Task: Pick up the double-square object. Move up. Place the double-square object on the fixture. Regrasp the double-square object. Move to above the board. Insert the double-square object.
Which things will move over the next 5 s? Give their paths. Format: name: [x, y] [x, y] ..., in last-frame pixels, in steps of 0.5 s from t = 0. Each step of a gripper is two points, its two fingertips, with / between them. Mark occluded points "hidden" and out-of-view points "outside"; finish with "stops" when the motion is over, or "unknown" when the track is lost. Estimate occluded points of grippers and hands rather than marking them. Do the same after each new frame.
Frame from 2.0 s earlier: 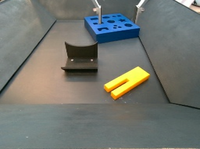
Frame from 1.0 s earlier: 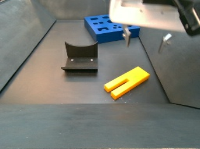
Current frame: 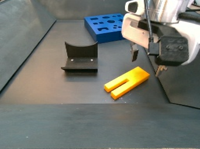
yellow double-square object: [128, 82] [128, 82] [128, 82] [128, 82] [128, 82] [128, 82] [127, 82] [127, 81] [125, 79] [125, 74] [126, 67]
gripper: [134, 61]/[156, 74] [131, 64]/[151, 78] [129, 67]/[148, 80] [129, 69]/[148, 81] [129, 70]/[147, 83] [128, 70]/[146, 83] [131, 73]/[142, 80] [132, 73]/[140, 78] [131, 71]/[138, 76] [130, 67]/[137, 73] [132, 60]/[140, 65]

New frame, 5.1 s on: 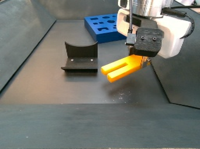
yellow double-square object: [126, 66] [126, 59] [128, 51] [130, 40] [129, 30] [123, 25] [119, 23] [115, 22] [109, 21] [105, 20] [101, 19]
gripper: [132, 59]/[140, 64] [133, 52]/[141, 58] [135, 44]/[144, 50] [138, 33]/[147, 38] [138, 22]/[149, 27] [125, 18]/[137, 21] [115, 16]/[128, 18] [107, 14]/[120, 16] [102, 12]/[114, 13] [97, 10]/[109, 11] [94, 9]/[105, 9]

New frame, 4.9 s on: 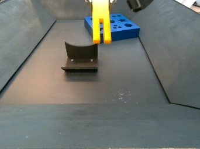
yellow double-square object: [101, 19] [98, 19] [93, 20] [89, 22] [86, 33] [83, 43] [82, 47] stops
gripper: [94, 9]/[105, 10] [91, 8]/[102, 8] [86, 8]/[97, 8] [82, 8]/[94, 8] [80, 21]/[90, 21] [78, 33]/[88, 33] [74, 36]/[92, 36] [70, 26]/[93, 26] [67, 11]/[93, 11] outside outside

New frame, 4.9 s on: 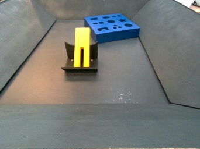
yellow double-square object: [82, 47] [82, 47] [82, 47] [82, 47] [82, 47] [82, 47] [82, 47] [82, 47] [82, 47] [78, 39] [70, 24]
gripper: outside outside outside outside outside outside [67, 8]/[93, 5] [69, 23]/[93, 21] [70, 34]/[93, 32] [73, 31]/[84, 30] [66, 13]/[77, 13]

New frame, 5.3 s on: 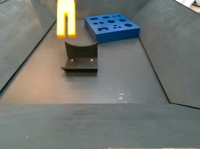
yellow double-square object: [66, 13] [60, 1] [57, 0] hidden hidden hidden [102, 0] [103, 0] [101, 0] [97, 0] [97, 0]
gripper: [61, 1]/[72, 1] outside outside outside outside outside outside outside outside outside outside

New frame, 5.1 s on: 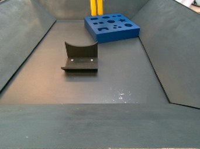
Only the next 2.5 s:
yellow double-square object: [97, 0] [97, 4] [97, 7] [97, 8] stops

